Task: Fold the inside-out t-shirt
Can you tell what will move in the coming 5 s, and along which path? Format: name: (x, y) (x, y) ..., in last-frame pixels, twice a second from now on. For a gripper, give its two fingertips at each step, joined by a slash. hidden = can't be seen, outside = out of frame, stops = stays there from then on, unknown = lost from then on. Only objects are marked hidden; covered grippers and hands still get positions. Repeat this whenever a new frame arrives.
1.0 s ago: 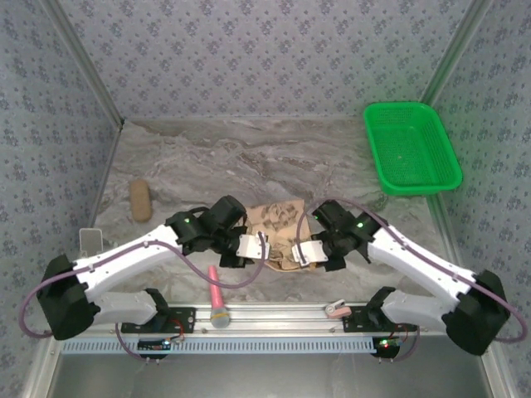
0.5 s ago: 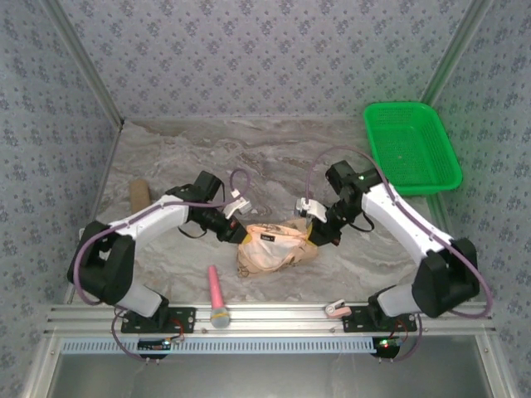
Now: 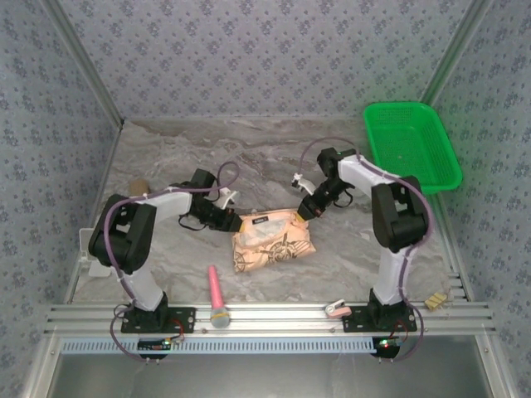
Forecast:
peach printed t-shirt: (272, 240) (280, 233) (280, 232) (281, 230) (281, 230) (281, 229) (281, 229) (281, 229) (250, 210) (208, 186) (187, 176)
robot's left gripper: (241, 230)/(243, 230) (219, 201)/(229, 201) (256, 225)/(265, 228) (250, 224)/(260, 226) (247, 220)/(258, 222) (235, 197)/(249, 199) (237, 225)/(250, 224) (253, 222)/(253, 222) (228, 199)/(229, 199) (182, 171)/(182, 171) (162, 168)/(162, 168)
robot's right gripper: (298, 220)/(299, 219) (298, 212)/(309, 212) (320, 191)/(350, 188) (291, 213)/(306, 211) (298, 222)/(313, 223) (309, 191)/(326, 192) (302, 207)/(315, 210) (299, 211)/(301, 212) (279, 194)/(280, 195) (224, 171)/(225, 171) (212, 164)/(215, 165)

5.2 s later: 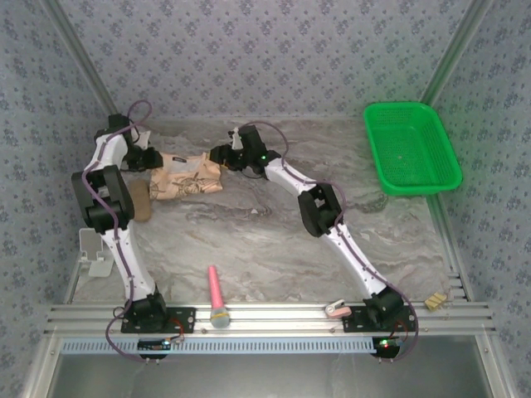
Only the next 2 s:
robot's left gripper: (155, 168)/(161, 166) (120, 127)/(150, 123) (147, 189)/(178, 187) (163, 197)/(191, 198) (152, 193)/(180, 191)
robot's right gripper: (209, 158)/(216, 162) (231, 136)/(255, 136) (323, 173)/(354, 172) (352, 198)/(381, 199) (355, 192)/(383, 194)

